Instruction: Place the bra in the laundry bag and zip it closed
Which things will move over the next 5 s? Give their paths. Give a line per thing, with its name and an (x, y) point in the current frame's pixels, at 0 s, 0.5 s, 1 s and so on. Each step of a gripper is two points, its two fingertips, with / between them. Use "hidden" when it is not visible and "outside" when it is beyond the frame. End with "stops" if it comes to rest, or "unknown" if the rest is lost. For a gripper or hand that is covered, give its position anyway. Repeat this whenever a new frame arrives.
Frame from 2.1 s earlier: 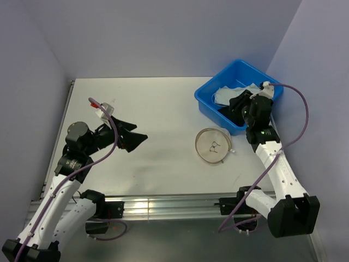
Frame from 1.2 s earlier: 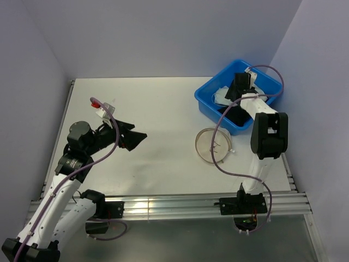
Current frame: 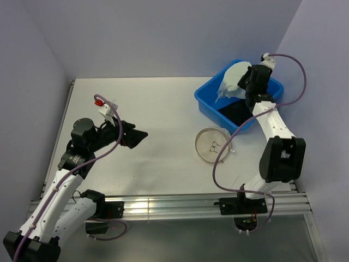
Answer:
pale green bra: (234, 81) (209, 100) (173, 135) (158, 149) (158, 149) (159, 145) (162, 138) (164, 131) (166, 129) (165, 130) (163, 130)
robot's left gripper: (135, 126)/(147, 133) (134, 125)/(146, 132) (122, 120)/(137, 123) (128, 136)/(142, 132) (130, 143)/(143, 138) (132, 146)/(144, 141) (139, 137)/(147, 137) (149, 137)/(155, 143) (153, 138)/(160, 142) (157, 135)/(161, 138) (158, 134)/(158, 134)
robot's right gripper: (243, 78)/(243, 78) (210, 72)/(210, 72) (175, 151)/(186, 147) (173, 143)/(180, 142) (166, 136)/(174, 136) (166, 131)/(166, 131) (167, 111)/(167, 111) (168, 109)/(168, 109) (168, 109)/(168, 109) (169, 109)/(169, 109) (179, 108)/(179, 108)

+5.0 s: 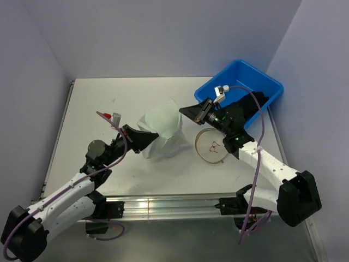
pale green bra: (163, 130) (157, 150) (159, 152) (162, 153) (167, 156) (179, 151) (212, 132) (241, 123) (242, 124) (239, 124) (228, 125)
robot's left gripper: (158, 134)/(158, 134) (164, 128)/(164, 128) (165, 130)/(165, 130) (166, 133)/(166, 133) (168, 140)/(168, 140) (160, 129)/(167, 132) (158, 137)/(163, 137) (191, 151)/(195, 151) (198, 152)/(200, 152) (196, 150)/(201, 151) (194, 149)/(194, 149)
robot's right gripper: (180, 109)/(180, 109) (177, 131)/(186, 120) (168, 146)/(177, 128) (167, 153)/(172, 132) (167, 156)/(168, 139) (176, 143)/(176, 143) (228, 122)/(228, 122) (249, 118)/(250, 118) (250, 118)/(250, 118) (247, 119)/(247, 119) (234, 119)/(234, 119)

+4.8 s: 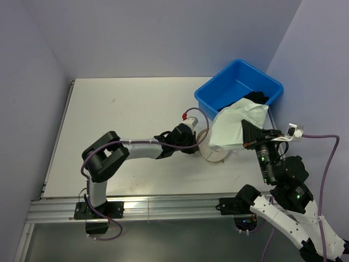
pale green bra: (237, 124) (215, 126) (234, 121) (239, 124) (239, 125) (237, 126) (204, 127) (191, 128) stops
round mesh laundry bag: (214, 145) (214, 145) (213, 145) (213, 145) (213, 145) (213, 145) (184, 143) (171, 141) (165, 140) stops
robot's left gripper: (198, 149)/(198, 149) (178, 144)/(178, 144) (193, 146)/(196, 147) (196, 145)/(200, 146) (193, 144)/(199, 145) (197, 144)/(198, 144) (171, 141)/(171, 141) (150, 140)/(156, 140) (151, 144)/(155, 144) (149, 149)/(154, 148) (152, 150)/(153, 149)
robot's right gripper: (243, 119)/(243, 119) (216, 120)/(216, 120) (243, 115)/(243, 115) (247, 118)/(247, 118) (247, 119)/(247, 119) (244, 120)/(245, 120) (212, 119)/(213, 119) (190, 121)/(191, 121) (195, 119)/(196, 119) stops

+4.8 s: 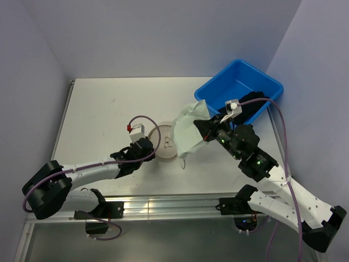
pale green bra: (190, 129) (189, 127) (195, 121) (204, 109) (188, 104) (196, 109) (205, 114) (200, 127) (190, 135) (184, 142) (179, 153)
round mesh laundry bag: (165, 141) (170, 142) (179, 146) (189, 151) (184, 146) (186, 152) (188, 158) (188, 160) (185, 160) stops
robot's left gripper: (151, 150)/(154, 149) (152, 149)/(152, 149) (172, 155)/(172, 155) (181, 158)/(181, 158) (178, 145)/(178, 145) (188, 161)/(201, 175) (156, 136)/(170, 139) (165, 146)/(170, 147) (165, 140)/(165, 140) stops
robot's right gripper: (196, 120)/(196, 120) (193, 121)/(193, 121) (201, 114)/(201, 114) (210, 107)/(210, 107) (188, 89)/(188, 89) (190, 83)/(190, 83) (210, 102)/(210, 102) (209, 120)/(209, 120) (192, 128)/(192, 128) (184, 135)/(184, 135) (183, 146)/(183, 146)

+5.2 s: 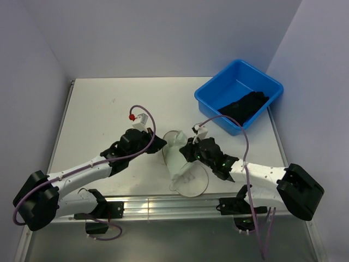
pale green bra: (178, 157) (171, 152) (171, 151) (171, 150) (171, 149) (170, 150) (168, 150) (168, 149) (163, 142) (157, 135) (149, 128)
round mesh laundry bag: (183, 162) (175, 160) (174, 157) (174, 154) (175, 151) (180, 156) (179, 156) (179, 156) (170, 146) (161, 136) (149, 128)
robot's left gripper: (166, 142)/(166, 142) (166, 146)/(166, 146) (169, 151)/(169, 151) (170, 153)/(170, 153) (168, 153)/(168, 153) (161, 151)/(161, 151) (160, 150)/(160, 150) (159, 150)/(159, 150) (157, 149)/(157, 149) (150, 133)/(150, 133) (131, 120)/(131, 120)
robot's right gripper: (180, 149)/(181, 149) (171, 143)/(171, 143) (176, 128)/(176, 128) (175, 130)/(175, 130) (168, 139)/(178, 142) (182, 141)/(194, 143) (206, 163)/(216, 167) (208, 167)/(217, 171) (208, 160)/(208, 160) (201, 108)/(201, 108) (171, 113)/(171, 113)

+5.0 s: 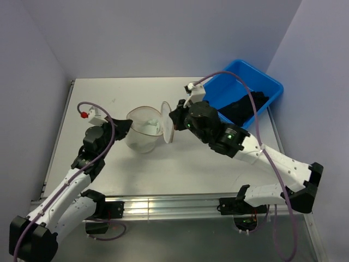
pale green bra: (149, 128) (131, 133) stops
round mesh laundry bag: (149, 128) (137, 131) (140, 134) stops
black bra: (243, 108) (243, 108) (243, 108) (243, 108) (243, 108) (233, 94) (218, 107) (193, 165) (192, 168) (192, 168) (190, 153)
robot's left gripper: (131, 120)/(131, 120) (113, 140)/(120, 132) (107, 124)/(119, 120) (111, 127)/(126, 131) (111, 129)/(126, 134) (111, 129)/(127, 133) (116, 128)/(131, 132) (134, 132)/(144, 135) (156, 146)/(164, 148) (162, 150)/(170, 153) (161, 147)/(171, 151)
robot's right gripper: (171, 113)/(171, 113) (166, 112)/(171, 112) (199, 90)/(211, 94) (225, 102)/(240, 109) (229, 111)/(231, 112) (237, 88)/(237, 88) (226, 90)/(226, 90) (192, 176)/(206, 175) (203, 157)/(216, 160) (202, 152)/(209, 157) (197, 142)/(197, 142)

